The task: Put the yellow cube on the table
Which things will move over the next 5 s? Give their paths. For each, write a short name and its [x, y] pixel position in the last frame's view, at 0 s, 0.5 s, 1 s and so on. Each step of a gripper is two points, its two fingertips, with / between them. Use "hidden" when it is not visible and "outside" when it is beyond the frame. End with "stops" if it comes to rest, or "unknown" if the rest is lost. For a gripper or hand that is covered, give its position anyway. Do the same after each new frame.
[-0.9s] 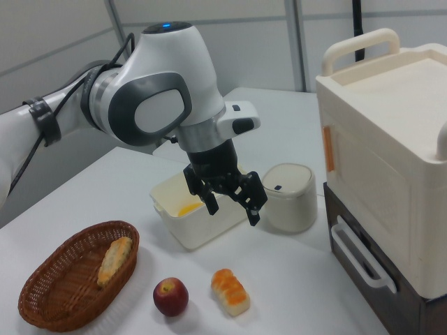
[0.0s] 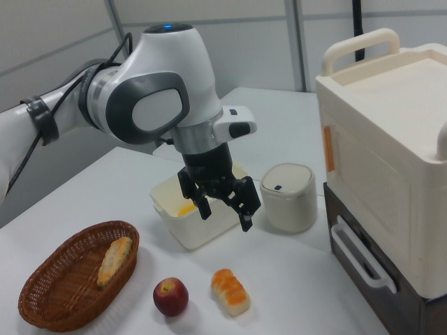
gripper: [247, 228]/[209, 218] [244, 235]/[206, 223] [241, 237]/[204, 225] [259, 253]/[219, 238] [300, 319]/[250, 301] outside outside outside outside [273, 291]/[254, 284] [271, 274]/[242, 260]

